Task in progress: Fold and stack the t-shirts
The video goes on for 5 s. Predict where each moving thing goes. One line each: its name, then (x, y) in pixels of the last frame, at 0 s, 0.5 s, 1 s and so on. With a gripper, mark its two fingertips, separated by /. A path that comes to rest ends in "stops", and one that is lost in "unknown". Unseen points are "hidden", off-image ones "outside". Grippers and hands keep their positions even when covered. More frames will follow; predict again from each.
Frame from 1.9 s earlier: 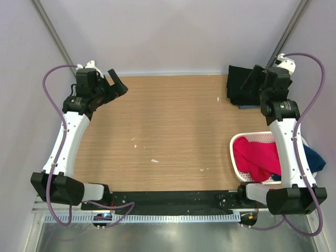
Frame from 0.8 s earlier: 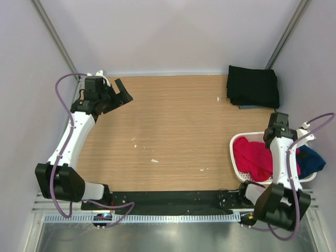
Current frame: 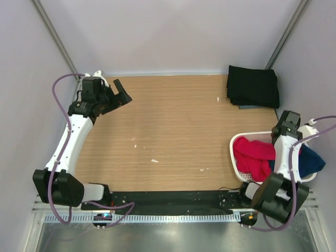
red t-shirt: (263, 156) (270, 136) (254, 156) (254, 156) (254, 156) (244, 138) (230, 112) (193, 122) (191, 134) (190, 141) (190, 141)
dark blue t-shirt: (298, 162) (287, 158) stops
robot's left gripper: (115, 106)/(131, 99) (116, 106)/(132, 100) (117, 106)/(133, 99) (122, 107)/(137, 100) (123, 106)/(138, 99) (123, 105)/(138, 98) (123, 98)/(138, 93) (94, 103)/(115, 99) (92, 124)/(111, 117) (120, 123)/(135, 114) (135, 131)/(148, 124)
robot's right gripper: (282, 149)/(282, 149) (300, 118)/(300, 119) (267, 149)/(271, 157) (273, 139)/(281, 152) (275, 146)/(281, 155) (292, 131)/(292, 131) (254, 27)/(254, 27) (151, 99)/(151, 99) (135, 144)/(141, 138) (183, 106)/(199, 104) (219, 126)/(236, 128)

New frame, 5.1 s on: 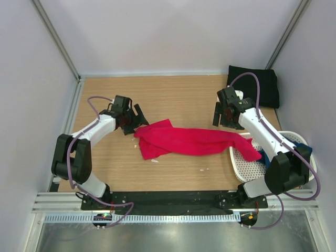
red t-shirt: (190, 141) (192, 141) (161, 130) (151, 134) (145, 136) (144, 136) stops
robot's left gripper: (136, 131)/(148, 124) (145, 132)/(145, 132) (112, 114)/(112, 114) (103, 139)/(104, 139) (94, 130)/(109, 122) (103, 112)/(114, 108) (104, 108)/(113, 106) (106, 110)/(113, 108) (110, 109)/(110, 109) (109, 108)/(109, 108) (104, 101)/(104, 101)
robot's right gripper: (219, 125)/(236, 128) (221, 127)/(238, 130) (208, 117)/(225, 119) (190, 129)/(205, 129) (199, 134)/(214, 134) (203, 134)/(218, 135) (207, 133)/(222, 135) (208, 132)/(223, 133) (209, 132)/(224, 134) (210, 135)/(219, 137) (210, 128)/(210, 128)

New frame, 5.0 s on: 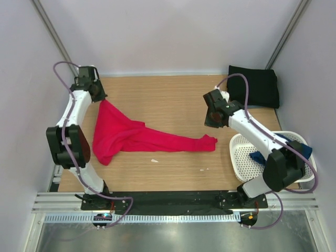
red t-shirt: (142, 135) (129, 123) (137, 131) (133, 119) (118, 101) (146, 143) (147, 146) (148, 146) (148, 146) (142, 137) (133, 92)
robot's left gripper: (103, 98)/(103, 98) (80, 80)/(80, 80) (87, 110)/(87, 110) (69, 81)/(69, 81) (24, 63)/(25, 63) (81, 119)/(81, 119) (86, 132)/(86, 132) (86, 132)/(86, 132) (86, 131)/(86, 131) (76, 109)/(77, 109) (47, 46)/(47, 46)
robot's right gripper: (210, 125)/(210, 125) (206, 131)/(213, 133) (191, 133)/(198, 134) (194, 105)/(194, 105) (209, 76)/(209, 76) (208, 155)/(212, 155) (198, 138)/(208, 139) (196, 141)/(204, 141) (197, 143)/(200, 143) (199, 123)/(199, 123) (216, 57)/(216, 57)

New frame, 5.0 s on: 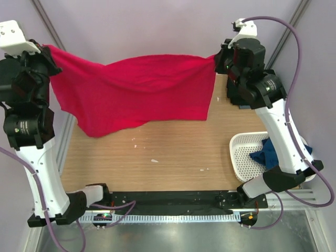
red t-shirt: (132, 91) (137, 110) (142, 128) (148, 146) (160, 153) (161, 137) (163, 131) (164, 128) (164, 129) (164, 133) (164, 137)
robot's left gripper: (47, 46)/(47, 46) (38, 67)/(38, 67) outside (33, 71)/(33, 71) (101, 84)/(101, 84) (108, 70)/(108, 70) (114, 66)/(114, 66) (117, 65)/(117, 65) (112, 75)/(112, 75) (106, 93)/(106, 93) (104, 104)/(104, 104)
robot's right gripper: (216, 57)/(216, 57) (233, 61)/(233, 61) (265, 65)/(265, 65) (248, 79)/(248, 79) (217, 104)/(217, 104) (215, 83)/(215, 83) (218, 81)/(218, 81) (217, 79)/(217, 79) (219, 82)/(219, 82) (222, 88)/(222, 88) (222, 95)/(222, 95)

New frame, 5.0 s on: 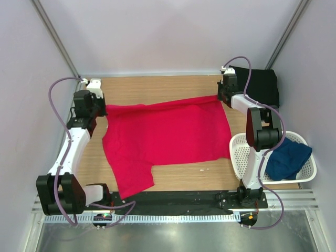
robot's left gripper: (105, 105)/(105, 105) (113, 121)/(113, 121) (113, 127)/(113, 127) (101, 123)/(119, 122) (113, 116)/(127, 111) (121, 121)/(134, 116) (118, 124)/(131, 118) (117, 124)/(130, 119) (119, 123)/(133, 121) (130, 122)/(139, 120) (129, 123)/(141, 121)
robot's right gripper: (222, 95)/(222, 95) (223, 99)/(223, 99) (223, 103)/(223, 103) (216, 105)/(228, 105) (211, 92)/(225, 93) (214, 102)/(224, 103) (220, 106)/(224, 107) (222, 112)/(224, 113) (220, 104)/(224, 105) (201, 103)/(205, 103) (198, 107)/(202, 108)

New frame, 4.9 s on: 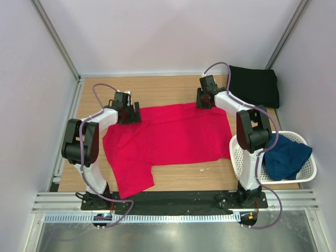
robot's left gripper: (129, 123)/(141, 121) (135, 123)/(139, 122) (140, 128)/(143, 127) (135, 125)/(142, 123) (132, 121)/(139, 118) (140, 125)/(146, 123) (148, 135)/(154, 132) (130, 120)/(140, 116) (126, 126)/(135, 122) (130, 132)/(139, 128) (134, 136)/(142, 132)
robot's right gripper: (198, 107)/(202, 108) (197, 108)/(202, 108) (198, 112)/(202, 112) (196, 110)/(201, 110) (191, 109)/(196, 109) (192, 113)/(198, 113) (194, 114)/(199, 114) (193, 114)/(200, 115) (188, 116)/(204, 115) stops

